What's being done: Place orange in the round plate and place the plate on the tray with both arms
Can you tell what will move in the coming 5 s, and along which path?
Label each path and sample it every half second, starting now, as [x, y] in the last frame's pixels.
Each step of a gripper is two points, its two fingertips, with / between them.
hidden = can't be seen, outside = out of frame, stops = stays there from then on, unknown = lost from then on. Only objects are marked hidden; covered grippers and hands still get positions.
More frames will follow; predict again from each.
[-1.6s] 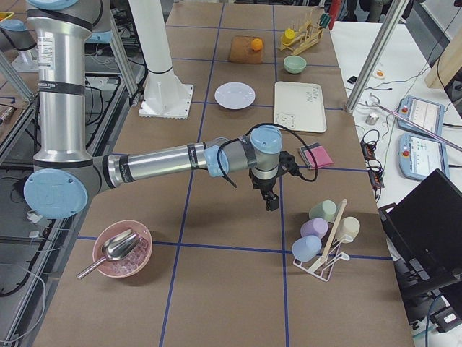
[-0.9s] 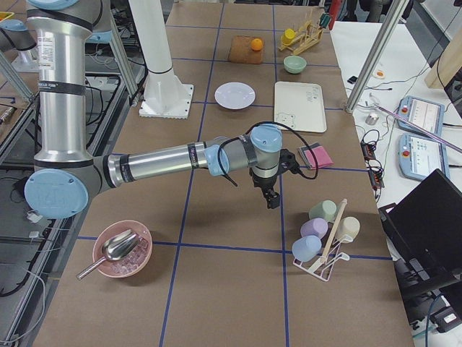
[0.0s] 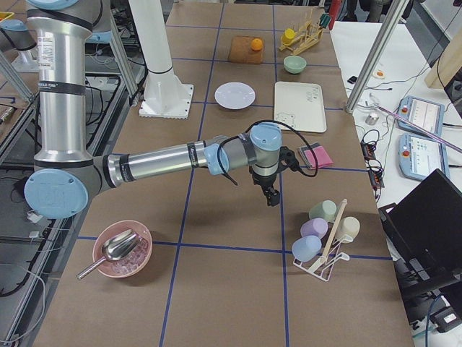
robot's left gripper: outside/[256, 3] outside/[256, 3] [264, 3]/[256, 7] [264, 21]/[256, 28] [265, 33]/[257, 39] [265, 36]/[257, 42] [263, 39]/[255, 45] [262, 40]/[254, 46] [262, 41]/[253, 47] [260, 43]/[252, 49] [259, 46]/[253, 51]

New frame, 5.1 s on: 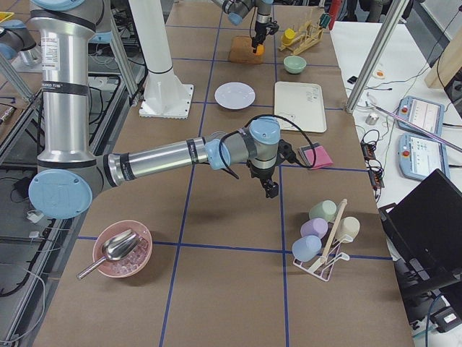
orange: [258, 49] [249, 67] [239, 84] [235, 91] [234, 93] [233, 95] [233, 95] [233, 95] hidden hidden [233, 95]
robot's left gripper: [260, 48]/[254, 53] [252, 68]/[249, 73] [239, 84]/[235, 90] [235, 90]/[230, 97] [235, 91]/[230, 98] [236, 89]/[231, 97] [242, 73]/[235, 79] [257, 51]/[249, 57] [265, 37]/[257, 42] stops
robot's right gripper: [254, 178]/[268, 196] [254, 178]/[268, 196] [254, 178]/[267, 196] [254, 178]/[267, 196] [254, 179]/[267, 197] [254, 178]/[267, 196] [257, 166]/[270, 183] [247, 127]/[255, 143] [238, 99]/[243, 113] [243, 97]/[244, 113] [247, 95]/[244, 110]

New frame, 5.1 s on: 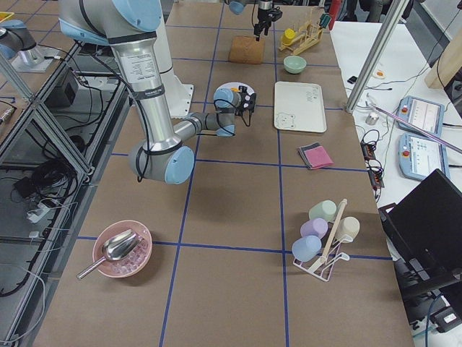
orange: [233, 95] [233, 95] [233, 95] [233, 95] [234, 94] [234, 94] [242, 90] [250, 85] [279, 87] [305, 91] [311, 101]
white round plate: [235, 95] [235, 95] [235, 95] [235, 95] [235, 95] [235, 95] [240, 91] [246, 86] [274, 87] [299, 90] [305, 100]
robot's right gripper: [247, 94]/[245, 109] [245, 92]/[242, 107] [242, 95]/[239, 111] [239, 97]/[235, 113] [238, 99]/[236, 110] [238, 100]/[236, 108] [238, 101]/[237, 102] [246, 94]/[246, 95] [265, 91]/[265, 91] [292, 97]/[292, 97] [297, 106]/[297, 106]

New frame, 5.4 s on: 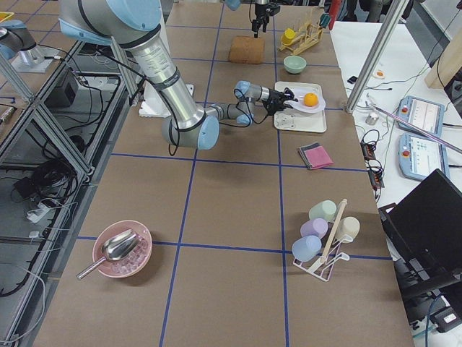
robot's left gripper: [264, 33]/[257, 38] [264, 33]/[257, 38] [265, 33]/[257, 38] [268, 27]/[260, 33] [270, 18]/[261, 23] [270, 9]/[261, 15] [269, 3]/[260, 9] [267, 4]/[258, 9] [265, 4]/[256, 9] stops
robot's right gripper: [297, 102]/[294, 107] [289, 90]/[280, 103] [271, 84]/[265, 101] [267, 111]/[268, 129] [265, 149]/[274, 165] [260, 175]/[275, 190] [245, 189]/[261, 207] [246, 189]/[261, 207] [245, 191]/[261, 209] [249, 190]/[264, 209] [252, 190]/[263, 211]

